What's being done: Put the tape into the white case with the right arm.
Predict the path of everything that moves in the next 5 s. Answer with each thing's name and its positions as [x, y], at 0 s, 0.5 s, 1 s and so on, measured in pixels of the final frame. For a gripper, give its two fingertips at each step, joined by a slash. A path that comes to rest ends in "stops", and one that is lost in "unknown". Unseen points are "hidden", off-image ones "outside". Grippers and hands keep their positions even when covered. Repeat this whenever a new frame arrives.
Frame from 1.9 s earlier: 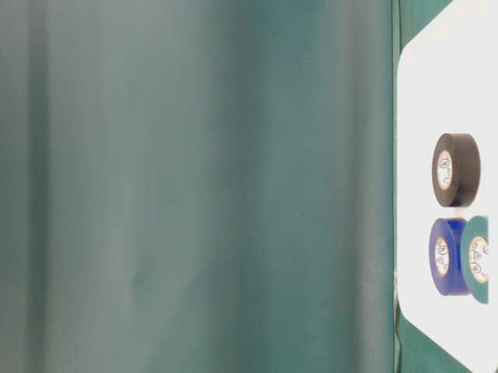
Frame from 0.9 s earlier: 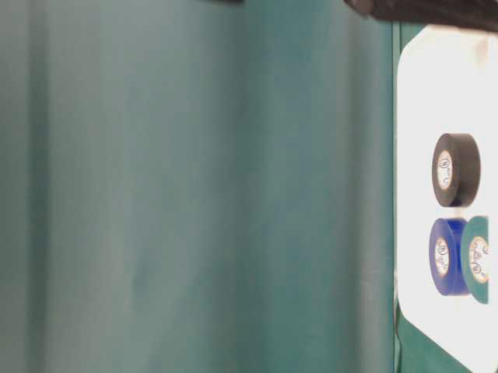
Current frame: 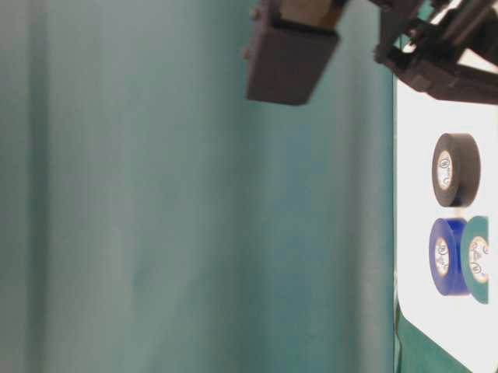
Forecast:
white tape roll: hidden hidden hidden hidden [491, 155] [478, 158] [418, 151] [410, 128] [407, 100] [417, 91] [438, 93]
robot's right gripper: outside outside outside outside outside outside [441, 146]/[434, 146] [409, 143]/[404, 142] [422, 91]/[417, 91] [419, 96]/[414, 95] [433, 96]/[404, 89]

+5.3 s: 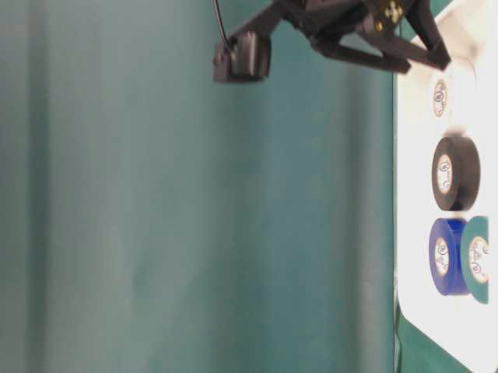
robot's right gripper: [447, 67]/[416, 64] outside outside outside outside outside outside outside outside outside outside

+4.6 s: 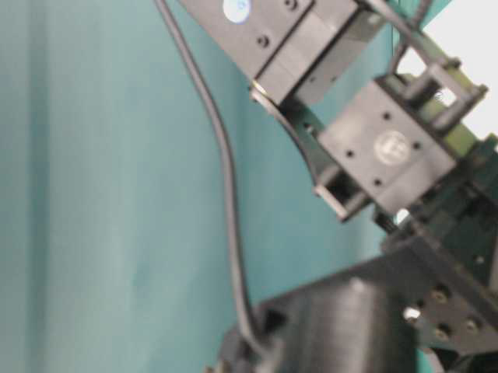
red tape roll: hidden hidden hidden hidden hidden hidden hidden hidden hidden [430, 228] [438, 207]
robot's right gripper: outside outside outside outside outside outside outside [463, 346]/[456, 339] [419, 309]/[415, 303] [422, 266]/[418, 261] [419, 183]/[416, 180]

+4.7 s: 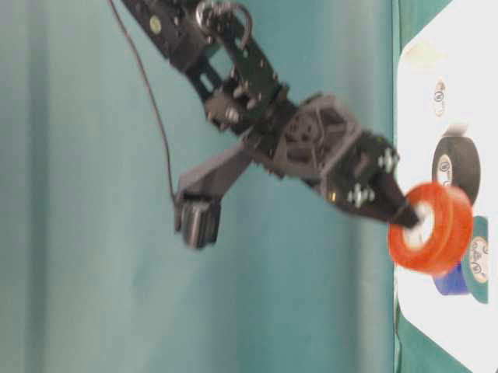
red tape roll: [430, 228] [442, 195] [456, 168] [472, 170] stops
robot's right gripper: [412, 231]/[409, 227] [422, 179]/[418, 177] [437, 167]/[428, 162] [436, 143]/[403, 127] outside/[395, 1] outside outside outside outside outside outside

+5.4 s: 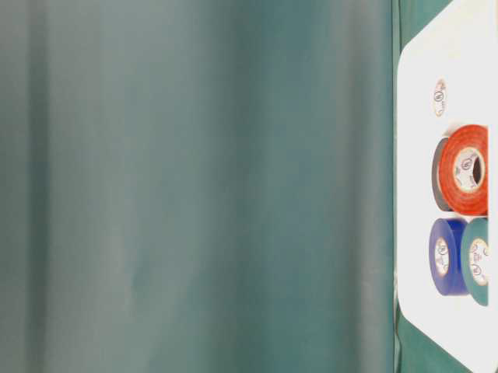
red tape roll: [472, 170] [472, 170] [472, 170] [472, 170] [472, 170] [484, 170] stops
yellow tape roll: hidden hidden [482, 43] [461, 64] [467, 79] [481, 79] stops
robot's right gripper: outside outside outside [473, 43]/[466, 46] [435, 80]/[429, 81] [464, 67]/[417, 73] [468, 26]/[420, 40] outside outside outside outside

